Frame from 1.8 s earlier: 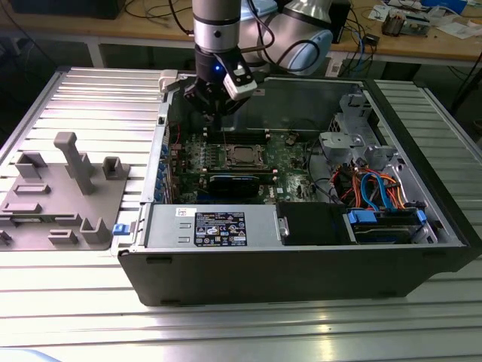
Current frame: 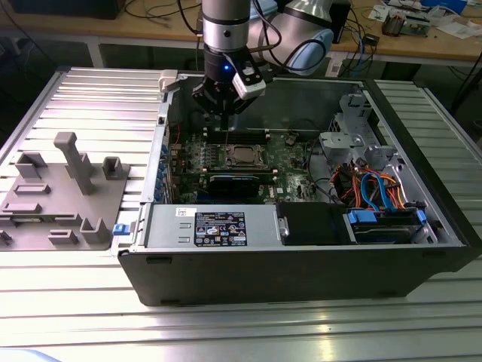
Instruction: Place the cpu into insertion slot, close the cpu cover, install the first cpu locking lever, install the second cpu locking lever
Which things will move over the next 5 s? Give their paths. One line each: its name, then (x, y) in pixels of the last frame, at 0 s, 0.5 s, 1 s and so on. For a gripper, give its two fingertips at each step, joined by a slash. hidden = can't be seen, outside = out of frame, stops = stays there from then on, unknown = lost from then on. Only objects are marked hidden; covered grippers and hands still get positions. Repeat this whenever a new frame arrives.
metal cpu locking lever: (227, 136) (237, 138) (241, 139) stops
gripper: (224, 128)/(224, 128) (225, 128)/(225, 128) (225, 128)/(225, 128) (225, 126)/(225, 126) (226, 126)/(226, 126) (229, 127)/(228, 127) (230, 127)/(230, 127) (231, 128)/(231, 128) (233, 130)/(233, 130) stops

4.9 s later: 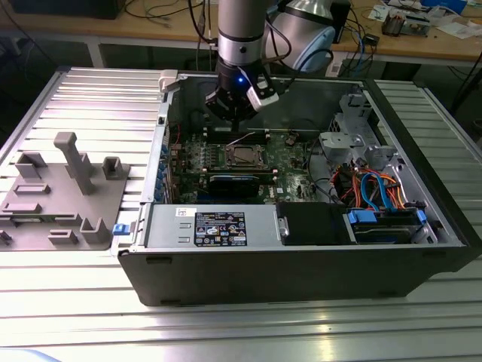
gripper: (235, 132)/(234, 132) (236, 134)/(236, 134) (236, 134)/(236, 134) (236, 134)/(236, 134) (236, 134)/(236, 134) (243, 135)/(242, 135) (245, 136)/(245, 136) (247, 137)/(247, 137) (249, 138)/(248, 138) stops

